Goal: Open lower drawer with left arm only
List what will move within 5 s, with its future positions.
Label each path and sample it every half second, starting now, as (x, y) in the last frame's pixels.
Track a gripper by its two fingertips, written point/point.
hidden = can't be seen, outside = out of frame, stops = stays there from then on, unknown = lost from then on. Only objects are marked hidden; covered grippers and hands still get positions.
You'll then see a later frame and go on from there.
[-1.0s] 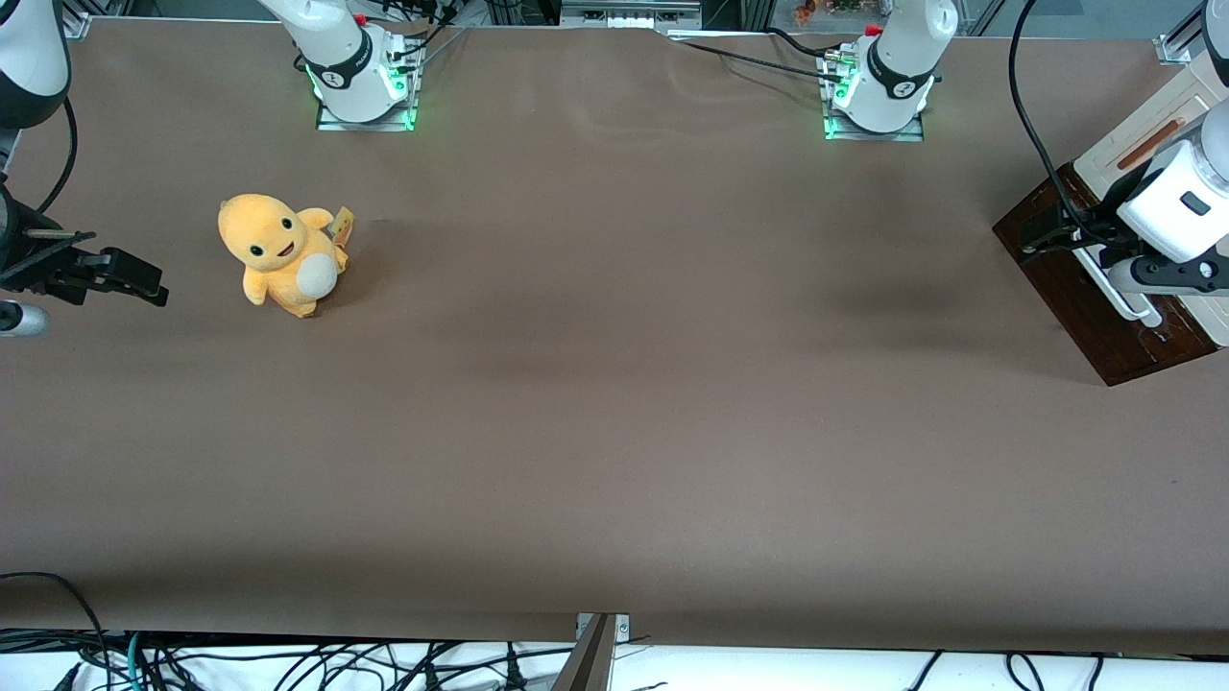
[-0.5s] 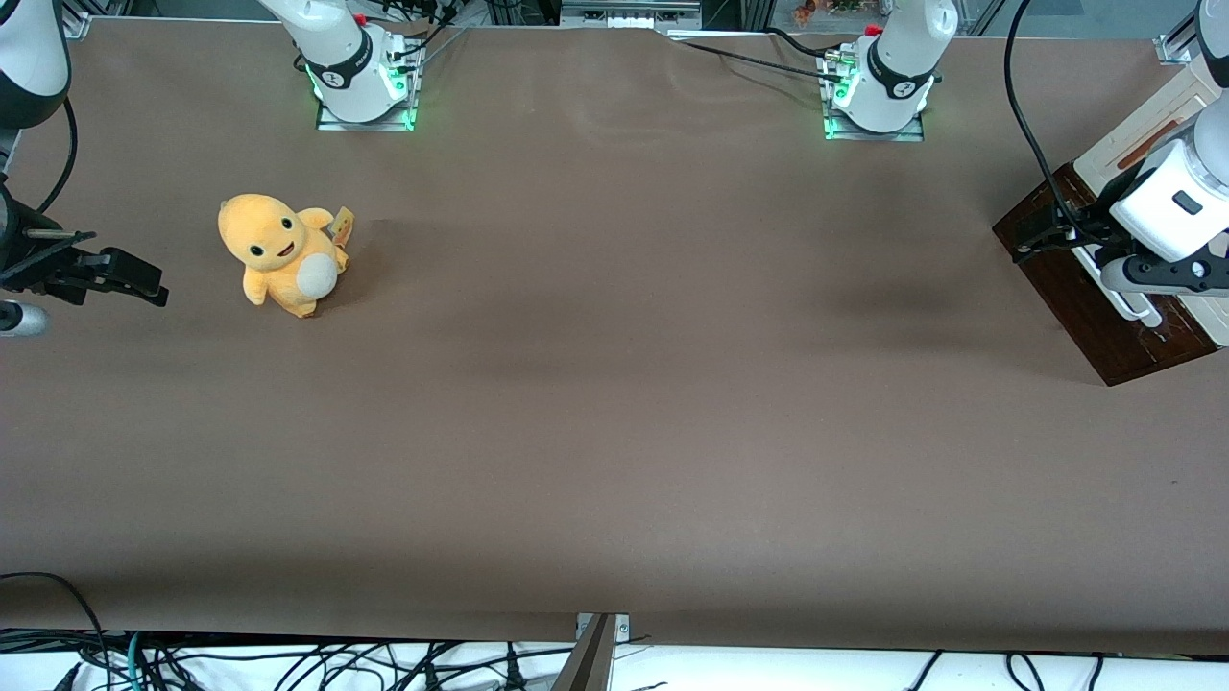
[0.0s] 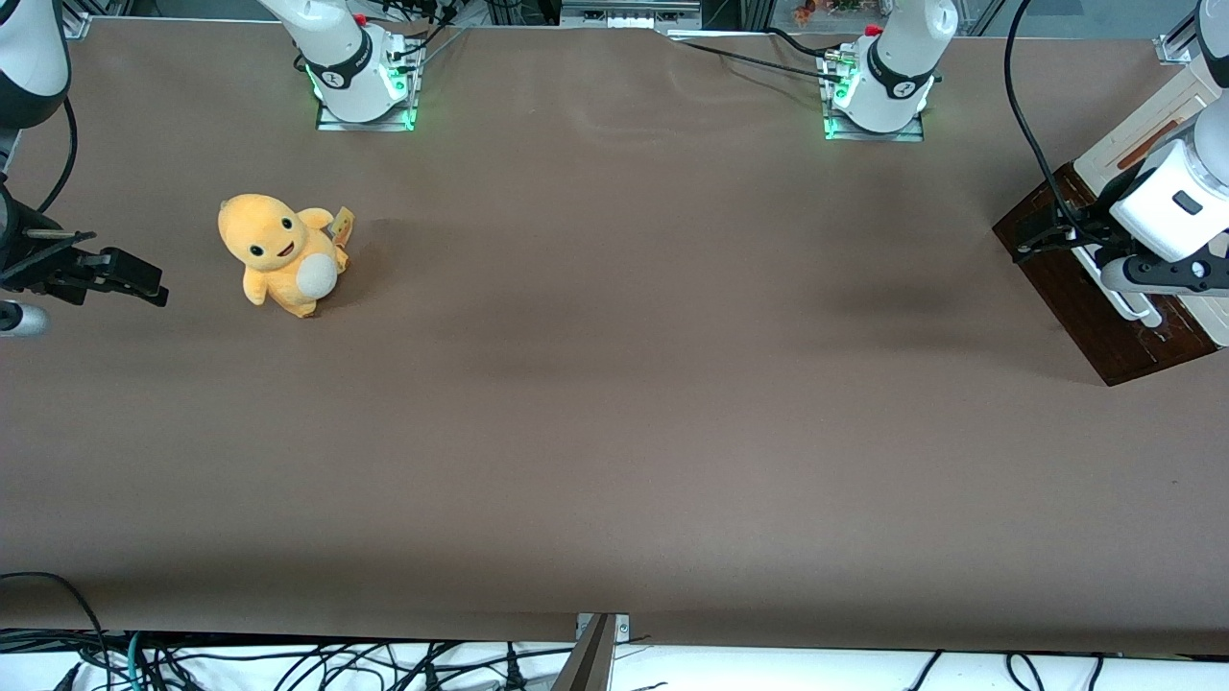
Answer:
gripper: (1015, 255)/(1092, 259) (1015, 255)/(1092, 259) (1015, 255)/(1092, 259) (1015, 256)/(1091, 260) (1001, 279)/(1072, 275) (998, 299)/(1069, 286) (1046, 291)/(1117, 280) (1058, 288)/(1123, 281) (1080, 287)/(1140, 285) (1104, 282)/(1124, 281) (1091, 288)/(1110, 288)

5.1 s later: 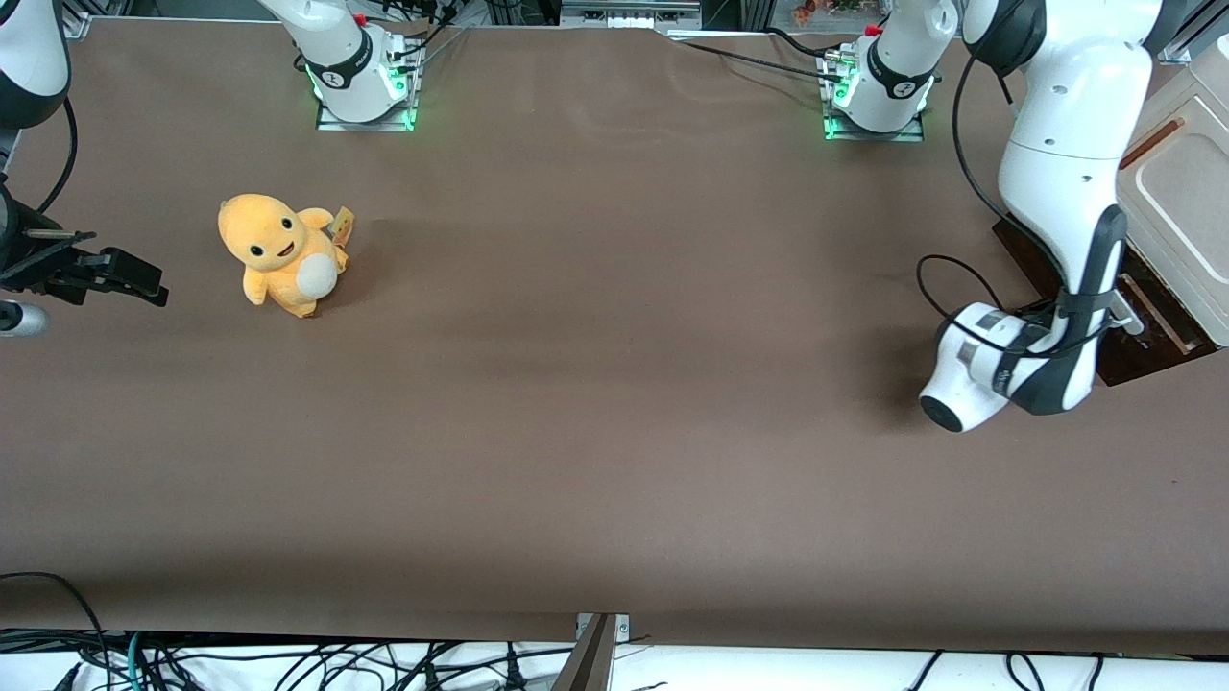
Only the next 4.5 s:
dark wooden lower drawer with white handle: (1154, 253) (1133, 262) (1125, 265) stops
gripper: (1087, 289)/(1105, 289) (1067, 297)/(1085, 298) (1060, 301)/(1077, 301) (1042, 308)/(1080, 310) (1011, 326)/(1079, 319) (996, 341)/(1069, 323) (1026, 354)/(1102, 334) (1051, 296)/(1131, 289) (1047, 271)/(1125, 268) (1035, 270)/(1111, 267)

